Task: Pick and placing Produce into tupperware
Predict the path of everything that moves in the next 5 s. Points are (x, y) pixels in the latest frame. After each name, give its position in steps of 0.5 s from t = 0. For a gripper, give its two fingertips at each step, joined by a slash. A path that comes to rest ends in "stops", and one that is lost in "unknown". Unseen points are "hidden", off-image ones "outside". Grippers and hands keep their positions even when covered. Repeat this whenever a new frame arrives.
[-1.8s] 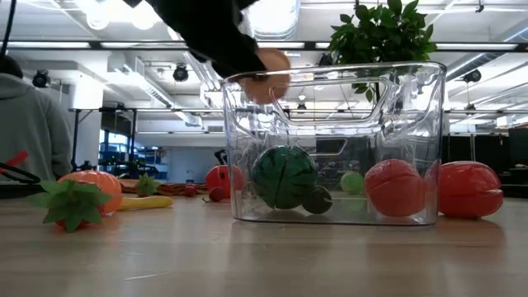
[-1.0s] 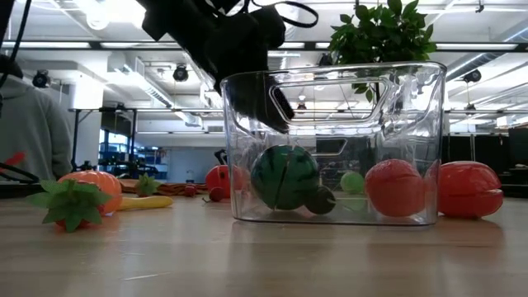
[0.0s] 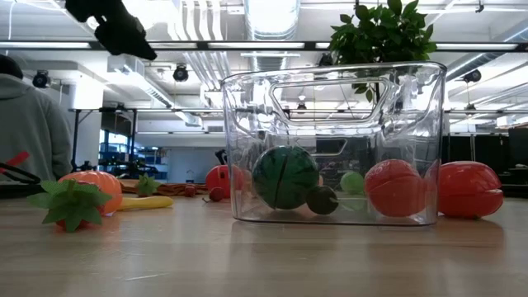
peach-colored round toy fruit: (302, 181) (302, 181) (302, 181) (302, 181) (302, 181) (302, 181) (302, 181) (302, 181) (296, 181) (282, 181) (268, 181)
red toy tomato: (465, 190) (465, 190) (465, 190) (465, 190) (462, 189) (459, 175) (439, 117) (382, 65) (339, 96) (332, 137) (324, 177)
robot's left gripper: (153, 55)/(134, 25) (154, 90)/(129, 86) (170, 97)/(151, 99) (179, 91)/(163, 91) (183, 89)/(170, 89) (184, 89)/(172, 90) (186, 86)/(175, 86) (188, 84)/(180, 85) (132, 131)/(137, 125) (102, 124)/(45, 105) (110, 160)/(35, 155)
robot's right gripper: outside (492, 107)/(464, 102) (483, 158)/(453, 142) (484, 199)/(454, 177) (481, 203)/(462, 188) (474, 190)/(459, 179) (462, 126)/(462, 117) (389, 48)/(396, 57) (343, 68)/(358, 96) (355, 53)/(370, 75) (371, 66)/(383, 81)

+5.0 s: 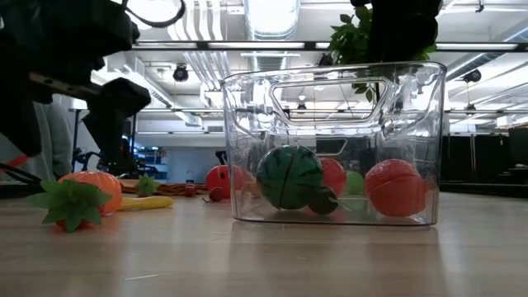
red toy tomato: (324, 177) (330, 178) (335, 179) stops
orange segmented toy fruit: (90, 193) (116, 159) (142, 126) (183, 91) (272, 70) hidden hidden hidden hidden hidden hidden
robot's left gripper: (110, 160)/(35, 155) (117, 201)/(48, 215) (113, 201)/(68, 211) (202, 80)/(189, 79) (287, 84)/(285, 75) (261, 101)/(257, 86) (150, 118)/(121, 107) (121, 114)/(117, 96) (121, 129)/(127, 124) (127, 119)/(134, 115) (126, 119)/(134, 115)
robot's right gripper: (371, 66)/(383, 81) (376, 69)/(385, 83) (378, 71)/(386, 84) (368, 39)/(385, 56) (380, 26)/(401, 42) (387, 37)/(406, 49) (406, 43)/(418, 55) (445, 85)/(484, 100) (402, 145)/(452, 161) (372, 154)/(413, 162) (362, 182)/(401, 182)

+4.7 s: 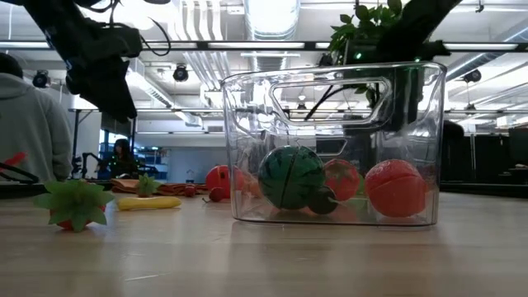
red toy strawberry: hidden hidden hidden hidden hidden hidden (356, 90) (356, 146) (355, 191) stops
robot's left gripper: (127, 119)/(134, 115) (126, 119)/(134, 115) (127, 119)/(133, 117) (127, 119)/(134, 117) (127, 119)/(134, 116) (129, 118)/(134, 117) (129, 118)/(134, 116) (171, 117)/(166, 119) (209, 152)/(207, 151) (227, 167)/(221, 172) (226, 179)/(220, 185)
robot's right gripper: (366, 169)/(407, 173) (366, 186)/(398, 186) (373, 188)/(394, 188) (371, 187)/(386, 187) (323, 118)/(338, 121) (331, 58)/(346, 71) (329, 71)/(356, 88) (336, 39)/(363, 55) (392, 39)/(425, 47) (399, 39)/(432, 46) (397, 39)/(431, 47)

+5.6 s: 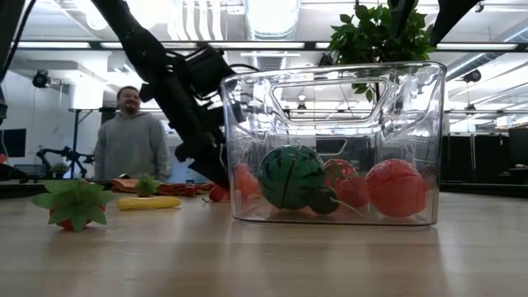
red toy apple: (233, 181) (241, 181) (247, 181) (252, 181) (254, 181) (254, 181) (254, 181) (253, 180) (251, 178) (246, 170) (241, 162)
robot's left gripper: (235, 185)/(231, 192) (237, 183)/(233, 190) (246, 173)/(245, 181) (261, 157)/(262, 164) (265, 151)/(270, 155) (256, 157)/(265, 160) (255, 168)/(259, 172) (253, 184)/(256, 192) (256, 183)/(260, 190) (256, 187)/(259, 194) (248, 172)/(251, 177)

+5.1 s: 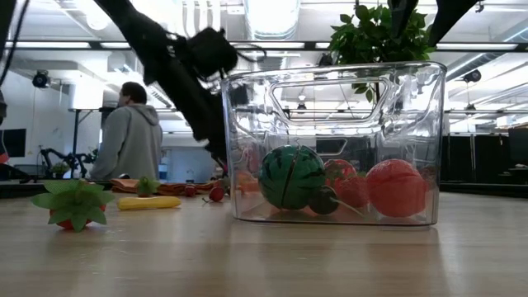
red toy tomato: (337, 179) (337, 179) (340, 179) (347, 181) stops
red toy apple: (240, 161) (261, 101) (292, 103) (338, 166) (365, 173) stops
robot's left gripper: (242, 164)/(244, 169) (261, 71)/(265, 61) (297, 86)/(300, 70) (301, 101)/(310, 76) (252, 91)/(258, 80) (214, 91)/(219, 88) (204, 97)/(206, 96) stops
robot's right gripper: (396, 39)/(428, 47) (392, 39)/(423, 46) (394, 39)/(424, 46) (399, 39)/(432, 47) (433, 63)/(476, 64) (436, 111)/(488, 112) (410, 151)/(453, 155) (373, 157)/(403, 161) (365, 180)/(392, 179) (370, 188)/(391, 186) (378, 185)/(391, 184)

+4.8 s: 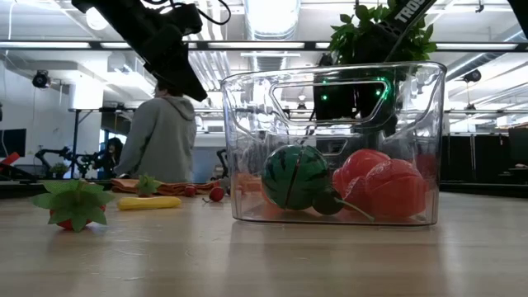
robot's left gripper: (202, 98)/(205, 97) (202, 98)/(205, 97) (202, 98)/(205, 97) (202, 98)/(205, 97) (202, 98)/(205, 97) (197, 101)/(200, 103) (197, 100)/(201, 103) (195, 102)/(199, 104) (171, 124)/(168, 131) (141, 152)/(157, 151) (140, 175)/(155, 175)
robot's right gripper: (373, 183)/(388, 182) (380, 187)/(395, 185) (383, 188)/(396, 186) (385, 189)/(395, 187) (360, 168)/(370, 167) (307, 67)/(316, 73) (324, 76)/(342, 88) (324, 81)/(360, 90) (326, 87)/(357, 93) stops

